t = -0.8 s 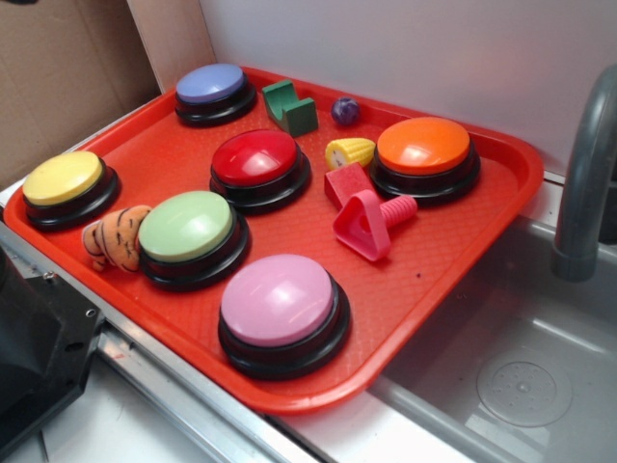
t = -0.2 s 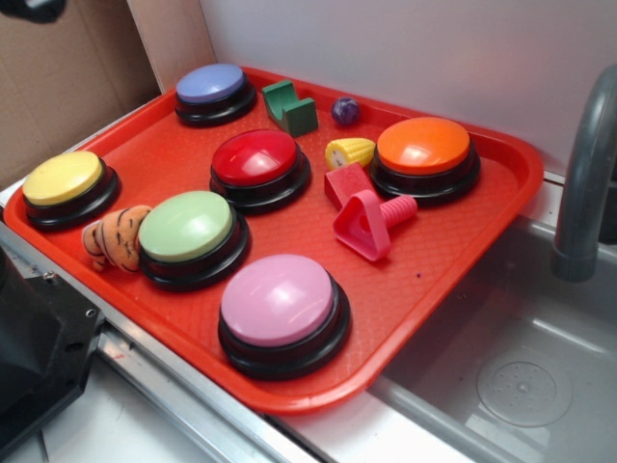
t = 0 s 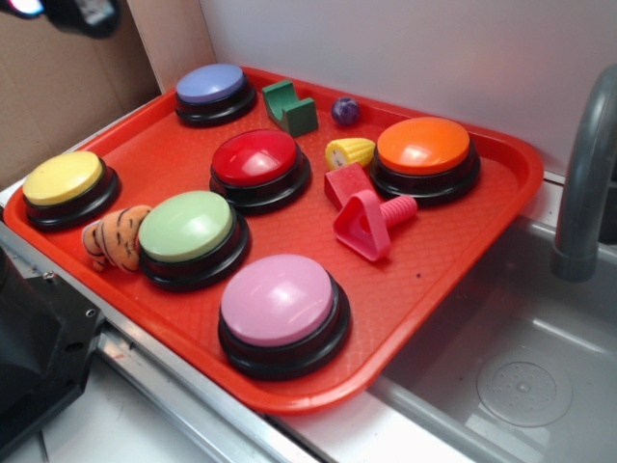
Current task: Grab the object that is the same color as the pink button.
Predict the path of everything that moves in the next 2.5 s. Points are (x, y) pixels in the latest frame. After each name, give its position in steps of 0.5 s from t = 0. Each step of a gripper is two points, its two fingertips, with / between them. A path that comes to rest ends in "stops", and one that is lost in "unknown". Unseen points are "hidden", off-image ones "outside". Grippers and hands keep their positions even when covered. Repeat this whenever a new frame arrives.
pink plastic toy bolt: (372, 223) (372, 223) (373, 224) (375, 227) (378, 230) (382, 234)
robot's right gripper: (50, 18)/(106, 31) (215, 90)/(289, 112) (333, 160)/(409, 181) (370, 206)/(445, 231) (379, 222)/(444, 247) (387, 235)/(427, 247)

